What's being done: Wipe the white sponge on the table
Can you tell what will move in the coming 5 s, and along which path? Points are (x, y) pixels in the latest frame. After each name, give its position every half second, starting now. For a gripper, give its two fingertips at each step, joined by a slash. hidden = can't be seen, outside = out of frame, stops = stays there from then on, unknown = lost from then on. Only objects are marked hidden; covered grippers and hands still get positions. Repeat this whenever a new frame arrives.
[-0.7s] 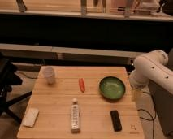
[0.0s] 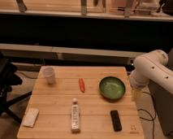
robot's right gripper: (134, 100)/(129, 81) (134, 100)/(129, 81) (134, 100)/(129, 81) (129, 100)/(122, 81) (125, 101)/(116, 81) (117, 100)/(107, 82) (114, 100)/(103, 82) (105, 99)/(92, 82) (101, 99)/(88, 83) (97, 98)/(82, 84) (90, 98)/(74, 85)

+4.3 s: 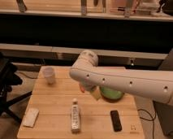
robot's right gripper: (97, 98)/(82, 84) (93, 98)/(78, 84) (87, 98)/(71, 86) (82, 98)/(65, 87) (80, 98)/(62, 88) (76, 99)/(58, 90) (73, 100)/(54, 92) (72, 101)/(53, 93) (71, 101)/(51, 96) (67, 102)/(46, 99) (63, 104)/(42, 103)

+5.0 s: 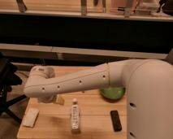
robot's right gripper: (63, 104)/(42, 103) (61, 107)/(39, 107) (57, 111)/(35, 113) (54, 114)/(32, 117) (51, 117)/(29, 121) (51, 117)/(30, 121) (52, 118)/(31, 122) (54, 117)/(34, 121) (55, 115)/(35, 120) (57, 113)/(38, 119) (59, 111)/(40, 116)

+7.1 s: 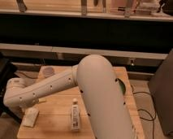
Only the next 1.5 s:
robot's right gripper: (46, 102)/(26, 111) (41, 105)/(22, 116) (45, 110)/(26, 119) (42, 111)/(29, 118)

